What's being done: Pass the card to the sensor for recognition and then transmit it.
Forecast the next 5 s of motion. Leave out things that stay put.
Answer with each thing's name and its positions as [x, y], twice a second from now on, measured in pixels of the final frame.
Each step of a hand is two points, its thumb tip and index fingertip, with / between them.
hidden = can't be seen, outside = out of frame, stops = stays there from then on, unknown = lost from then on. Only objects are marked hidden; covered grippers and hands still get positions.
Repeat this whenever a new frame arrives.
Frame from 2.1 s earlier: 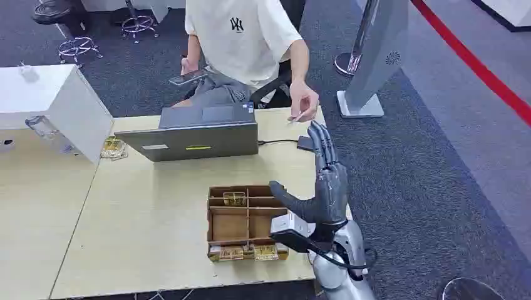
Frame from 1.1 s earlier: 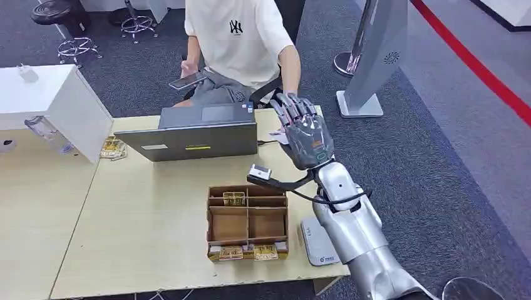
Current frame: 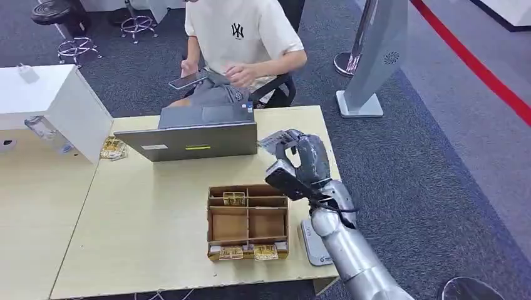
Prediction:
white ID card: [275, 142] [292, 169] [333, 185] [339, 206] [328, 215] [327, 219] [323, 222] [319, 226] [314, 230] [310, 205] [305, 176]
five-fingered robot hand: [279, 148]/[280, 138] [296, 173]/[304, 164] [337, 189]/[346, 179] [342, 210]/[349, 198] [332, 217]/[336, 203] [331, 219]/[332, 204] [327, 220]/[326, 206] [324, 222]/[320, 209] [320, 223]/[314, 211] [316, 202]/[311, 190] [308, 179]/[310, 168]
human hand on the left: [184, 62]/[187, 79] [183, 59]/[185, 74] [182, 55]/[183, 69] [181, 53]/[181, 65] [181, 55]/[180, 65] [184, 63]/[184, 76] [186, 66]/[187, 78] [187, 69]/[189, 79] [188, 72]/[192, 80] [188, 73]/[191, 81] [193, 79]/[198, 85]
human hand on the right: [227, 72]/[231, 80] [204, 14]/[206, 13] [197, 3]/[200, 0] [193, 16]/[194, 15] [184, 72]/[177, 77] [194, 84]/[188, 91] [195, 84]/[189, 92] [196, 84]/[190, 92] [197, 85]/[191, 93] [194, 83]/[188, 91] [206, 83]/[200, 91]

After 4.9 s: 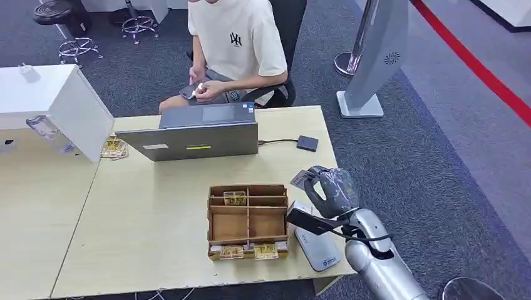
white ID card: [304, 180] [306, 160] [260, 130] [237, 107] [222, 77] [212, 57] [215, 50] stops
five-fingered robot hand: [308, 182]/[309, 172] [310, 164]/[314, 154] [265, 135]/[264, 125] [241, 115]/[237, 101] [241, 144]/[230, 105] [247, 178]/[253, 127] [246, 207]/[251, 170] [243, 218]/[244, 194] [249, 219]/[247, 201] [260, 214]/[258, 198] [270, 209]/[270, 195]
human hand on the left: [192, 78]/[196, 85] [200, 85]/[205, 85] [195, 85]/[202, 85] [191, 80]/[198, 84] [193, 82]/[201, 83] [197, 85]/[204, 84] [195, 85]/[203, 83] [194, 84]/[203, 83] stops
human hand on the right: [203, 85]/[196, 94] [217, 73]/[217, 79] [240, 85]/[251, 94] [236, 100]/[237, 112] [226, 75]/[224, 82] [213, 59]/[209, 61] [214, 51]/[206, 53] [215, 51]/[207, 55] [215, 53]/[207, 56] [214, 55]/[206, 55] [214, 58]/[206, 55]

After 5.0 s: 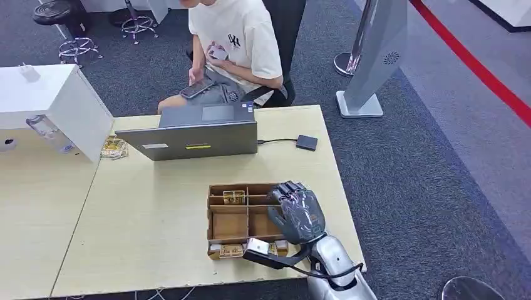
white ID card: [217, 52] [214, 54] [218, 56] [219, 54] [218, 54] [214, 52] [214, 50] [247, 74] [256, 90] [279, 98] [278, 109]
gold patterned card: hidden hidden [265, 206] [265, 205] [269, 190] [278, 174] [268, 153] [246, 129] [231, 113] hidden [275, 121]
five-fingered robot hand: [270, 209]/[270, 195] [270, 213]/[268, 192] [271, 211]/[269, 201] [272, 208]/[270, 198] [279, 194]/[280, 186] [294, 178]/[295, 171] [288, 165]/[289, 157] [259, 138]/[257, 128] [240, 122]/[235, 109] [217, 158]/[226, 86] [175, 224]/[165, 208]
human hand on the left: [191, 82]/[199, 82] [194, 84]/[202, 82] [197, 87]/[205, 85] [192, 84]/[202, 82] [190, 82]/[199, 81] [193, 84]/[202, 82] [197, 88]/[205, 85] [195, 86]/[203, 84] [192, 82]/[201, 81] [194, 84]/[202, 83] [199, 89]/[207, 85]
human hand on the right: [214, 58]/[206, 55] [215, 51]/[207, 51] [216, 53]/[210, 54] [216, 48]/[211, 51] [214, 50]/[208, 51] [212, 49]/[204, 51] [215, 48]/[204, 54] [234, 79]/[237, 84] [239, 100]/[251, 99] [281, 100]/[284, 112] [280, 110]/[280, 122]

